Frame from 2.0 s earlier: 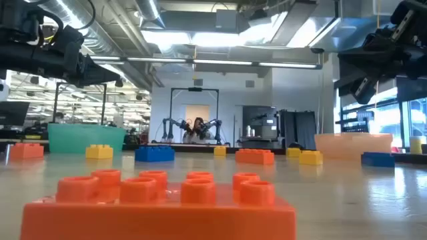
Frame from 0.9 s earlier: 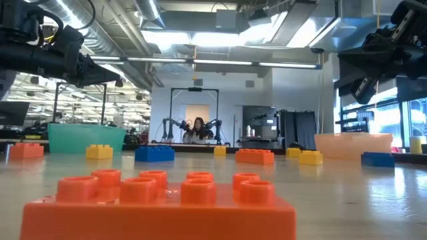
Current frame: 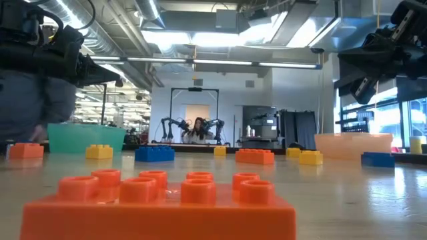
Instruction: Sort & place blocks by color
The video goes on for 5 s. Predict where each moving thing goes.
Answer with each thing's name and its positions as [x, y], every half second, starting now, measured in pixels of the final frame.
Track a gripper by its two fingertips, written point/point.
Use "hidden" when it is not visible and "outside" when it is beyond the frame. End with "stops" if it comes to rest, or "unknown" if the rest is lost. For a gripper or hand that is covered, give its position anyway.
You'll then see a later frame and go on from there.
robot's left gripper: [119, 77]/[119, 77] [119, 76]/[119, 76] [106, 54]/[106, 54] [113, 48]/[113, 48] [115, 53]/[116, 48] [114, 58]/[116, 42] [115, 61]/[118, 39] [134, 59]/[142, 41] [141, 90]/[156, 79] [146, 100]/[160, 91] [142, 98]/[155, 87]

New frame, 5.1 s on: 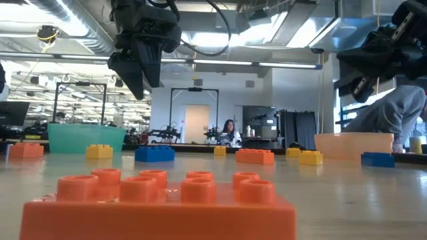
blue block: [155, 154] [155, 154] [155, 154] [155, 154] [155, 154] [154, 154] [147, 120] [140, 86] [117, 93] [110, 110] [103, 127]
robot's left gripper: [142, 98]/[155, 87] [150, 115]/[167, 109] [153, 138]/[170, 139] [155, 152]/[173, 157] [152, 163]/[169, 169] [155, 163]/[163, 165] [160, 124]/[169, 122] [145, 91]/[154, 88] [115, 96]/[124, 97] [103, 110]/[111, 112] [102, 132]/[109, 135]
robot's right gripper: [337, 57]/[337, 58] [347, 29]/[347, 30] [346, 14]/[346, 14] [336, 27]/[335, 28] [334, 29]/[334, 29] [334, 29]/[334, 29] [330, 37]/[330, 37] [334, 44]/[334, 44] [323, 39]/[323, 40] [314, 48]/[314, 48] [310, 44]/[310, 44]

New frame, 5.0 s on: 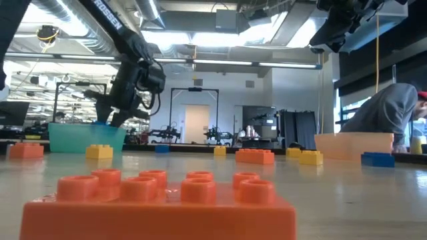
robot's left gripper: [102, 132]/[109, 135] [99, 133]/[110, 139] [119, 107]/[130, 109] [134, 79]/[144, 76] [136, 66]/[144, 59] [130, 56]/[133, 47] stops
robot's right gripper: [310, 44]/[310, 44] [310, 44]/[310, 44] [307, 42]/[307, 42] [312, 39]/[310, 46] [313, 38]/[307, 52] [340, 4]/[323, 26] [324, 44]/[319, 64] [302, 91]/[305, 105] [296, 112]/[301, 121] [313, 136]/[321, 139] [313, 157]/[319, 157]

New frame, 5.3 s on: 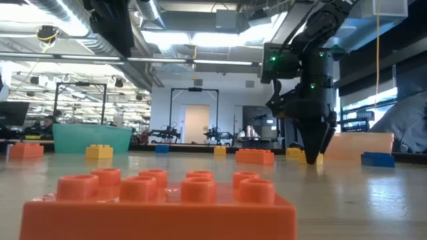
yellow block: [311, 158] [317, 147] [325, 123] [345, 114] [355, 120] hidden hidden hidden hidden hidden hidden
robot's left gripper: [130, 55]/[132, 46] [131, 55]/[133, 46] [153, 48]/[155, 39] [169, 47]/[172, 39] [170, 47]/[174, 39] [170, 47]/[173, 39] [170, 47]/[173, 39] [170, 46]/[172, 39] [170, 46]/[170, 39] stops
robot's right gripper: [311, 168]/[316, 167] [314, 162]/[318, 162] [323, 124]/[330, 125] [347, 116]/[355, 114] [352, 122]/[360, 119] [350, 122]/[360, 119] [361, 116]/[376, 117] [353, 111]/[365, 115] [286, 86]/[294, 98] [251, 55]/[254, 71] [253, 67]/[258, 87]

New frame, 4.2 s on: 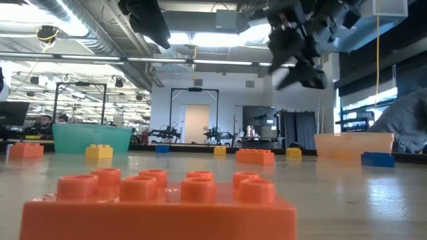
long orange block: [255, 157] [255, 157] [255, 157] [255, 157] [255, 157] [255, 157] [254, 156] [244, 134] [222, 73] [214, 43] [210, 21]
robot's left gripper: [170, 46]/[169, 39] [169, 46]/[168, 37] [169, 46]/[168, 37] [168, 46]/[168, 37] [169, 46]/[168, 37] [169, 46]/[168, 37] [169, 46]/[168, 37] [169, 46]/[167, 38] [172, 46]/[164, 47] [188, 21]/[180, 28] outside
robot's right gripper: [265, 73]/[273, 87] [251, 53]/[255, 70] [252, 96]/[258, 112] [251, 123]/[260, 133] [254, 136]/[263, 142] [262, 168]/[271, 170] [263, 169]/[269, 170] [244, 141]/[249, 142] [228, 70]/[230, 80] outside/[214, 8] outside/[216, 11]

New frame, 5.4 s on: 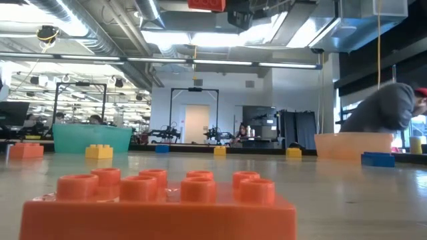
long orange block: [207, 3] [206, 1] [208, 1] [203, 3] [175, 14] [97, 7] hidden hidden hidden hidden hidden
robot's left gripper: outside outside outside outside [188, 11]/[184, 14] [92, 9]/outside outside outside outside outside outside/[1, 27]
robot's right gripper: outside/[215, 8] outside/[210, 2] outside/[210, 1] outside/[210, 1] outside/[216, 6] [233, 22]/[233, 33] [234, 24]/[232, 33] [234, 24]/[232, 33] [234, 24]/[231, 33] [238, 27]/[236, 36] [254, 38]/[251, 47]

